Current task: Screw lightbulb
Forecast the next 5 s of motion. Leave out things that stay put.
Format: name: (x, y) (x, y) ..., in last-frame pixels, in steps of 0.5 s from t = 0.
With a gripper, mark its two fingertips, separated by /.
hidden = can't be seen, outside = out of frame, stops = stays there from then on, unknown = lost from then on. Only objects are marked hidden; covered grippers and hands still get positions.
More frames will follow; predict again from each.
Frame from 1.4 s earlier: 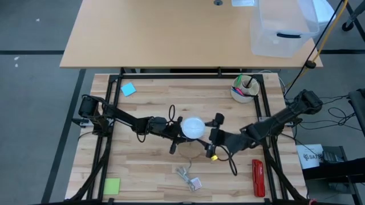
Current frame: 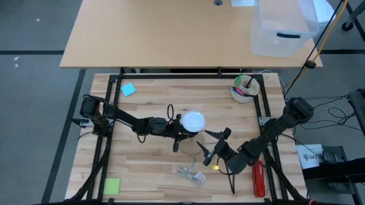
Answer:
white lightbulb: (193, 121) (193, 122) (192, 122) (191, 124) (190, 126) (189, 128) (192, 130) (194, 131) (195, 132) (194, 134) (194, 135)
lamp with round wooden base and cord: (190, 140) (190, 140) (190, 140) (190, 141) (190, 142) (190, 143) (191, 145) (190, 147) stops
robot's left gripper: (193, 132)/(193, 134) (193, 132)/(193, 134) (193, 131)/(193, 133) (193, 134)/(193, 135) (193, 136)/(193, 138) (192, 138)/(192, 140) (191, 144)/(191, 145) stops
robot's right gripper: (197, 140)/(205, 130) (189, 130)/(197, 121) (186, 126)/(192, 119) (185, 129)/(188, 123) (184, 132)/(186, 125) (183, 134)/(183, 127) (186, 139)/(183, 133) (190, 139)/(186, 134) (191, 142)/(185, 134) (193, 148)/(185, 138) (191, 144)/(187, 132)

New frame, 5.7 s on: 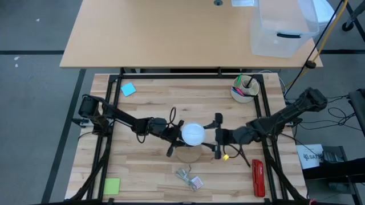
white lightbulb: (193, 134) (193, 128) (193, 125) (193, 124) (192, 125) (191, 127) (189, 129) (189, 130) stops
robot's left gripper: (191, 144)/(190, 146) (192, 139)/(192, 141) (192, 135)/(192, 137) (192, 134)/(192, 136) (192, 134)/(192, 136) (192, 136)/(192, 138) (192, 141)/(191, 143) (191, 143)/(191, 145) stops
robot's right gripper: (198, 143)/(198, 130) (203, 141)/(208, 130) (193, 139)/(201, 131) (187, 133)/(194, 124) (182, 130)/(188, 122) (183, 130)/(186, 125) (182, 133)/(184, 127) (182, 135)/(181, 129) (185, 138)/(182, 131) (187, 140)/(184, 134) (188, 140)/(183, 132)

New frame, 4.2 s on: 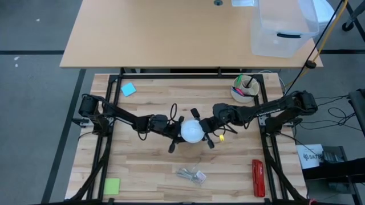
white lightbulb: (192, 131) (192, 131) (191, 131) (191, 132) (192, 132) (192, 132) (193, 130) (193, 122) (192, 116) (191, 118) (191, 121)
lamp with round wooden base and cord: (190, 145) (190, 145) (190, 146) (189, 147) (190, 147) (190, 147) (191, 146) (192, 142) (192, 136) stops
robot's left gripper: (190, 144)/(190, 146) (190, 144)/(189, 146) (189, 145)/(188, 146) (189, 144)/(189, 146) (189, 144)/(189, 146) (190, 143)/(189, 145) (191, 140)/(191, 142) (193, 134)/(193, 135) (192, 128)/(192, 129) (192, 127)/(192, 129) (192, 131)/(192, 133)
robot's right gripper: (186, 138)/(183, 132) (188, 140)/(184, 134) (188, 141)/(182, 130) (189, 141)/(186, 130) (204, 135)/(204, 123) (216, 136)/(218, 125) (204, 139)/(207, 128) (193, 135)/(199, 125) (187, 127)/(196, 120) (186, 121)/(192, 116) (187, 124)/(193, 119)

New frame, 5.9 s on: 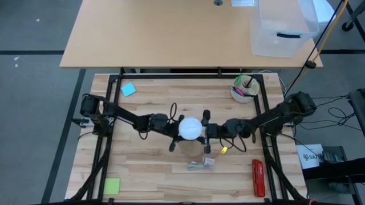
white lightbulb: (190, 129) (192, 131) (194, 133) (192, 134) (191, 135) (190, 138) (190, 139) (190, 139) (192, 133) (193, 126) (193, 118)
lamp with round wooden base and cord: (191, 143) (191, 145) (189, 148) (188, 149) (188, 151) (188, 151) (188, 151) (188, 151) (190, 148) (191, 143) (192, 137)
robot's left gripper: (191, 142)/(191, 143) (190, 144)/(189, 145) (189, 145)/(188, 147) (188, 147)/(187, 149) (188, 148)/(187, 150) (188, 147)/(187, 149) (188, 149)/(187, 150) (188, 148)/(187, 150) (191, 143)/(190, 145) (193, 136)/(192, 137) (192, 129)/(192, 131)
robot's right gripper: (187, 134)/(187, 126) (189, 139)/(186, 131) (190, 140)/(186, 133) (189, 142)/(185, 135) (188, 142)/(183, 134) (190, 147)/(184, 137) (193, 149)/(186, 138) (203, 141)/(201, 128) (197, 146)/(198, 134) (196, 141)/(202, 130) (189, 131)/(198, 123)

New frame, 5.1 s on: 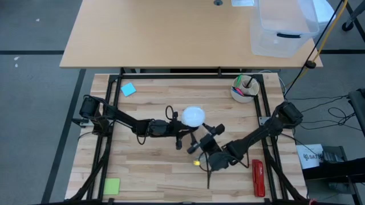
white lightbulb: (193, 117) (192, 117) (191, 118) (190, 121) (189, 128) (189, 132) (190, 131) (192, 130) (191, 129) (187, 127) (185, 125)
lamp with round wooden base and cord: (192, 136) (192, 136) (191, 137) (191, 138) (191, 141) (191, 144) (191, 147) (189, 150) (188, 151) (189, 147) (190, 146)
robot's left gripper: (192, 128)/(192, 129) (192, 126)/(192, 128) (192, 126)/(192, 128) (192, 132)/(192, 134) (191, 142)/(191, 144) (190, 145)/(189, 147) (189, 148)/(188, 150) (187, 149)/(186, 151) (185, 151)/(184, 152) (188, 152)/(188, 152) (190, 150)/(190, 150)
robot's right gripper: (189, 127)/(199, 120) (188, 119)/(198, 113) (186, 115)/(195, 109) (182, 120)/(187, 115) (182, 129)/(185, 122) (180, 136)/(180, 128) (182, 140)/(179, 133) (189, 138)/(184, 133) (188, 139)/(183, 133) (187, 139)/(180, 130) (183, 136)/(179, 127)

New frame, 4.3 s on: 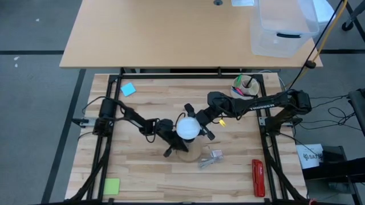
white lightbulb: (188, 128) (186, 126) (185, 124) (188, 123) (191, 123) (195, 125) (195, 127) (198, 125) stops
lamp with round wooden base and cord: (189, 148) (189, 146) (190, 145) (192, 144) (193, 143) (193, 140) (193, 141) (194, 140) stops
robot's left gripper: (186, 152)/(186, 153) (189, 150)/(189, 151) (191, 148)/(191, 148) (192, 146)/(192, 146) (191, 143)/(191, 143) (186, 134)/(186, 134) (187, 127)/(187, 134) (195, 130)/(195, 139) stops
robot's right gripper: (186, 138)/(180, 130) (186, 138)/(180, 130) (181, 133)/(178, 124) (181, 135)/(178, 125) (187, 131)/(186, 121) (194, 131)/(194, 121) (195, 135)/(194, 125) (194, 132)/(195, 122) (194, 130)/(195, 120) (194, 132)/(195, 120) (200, 134)/(200, 121)

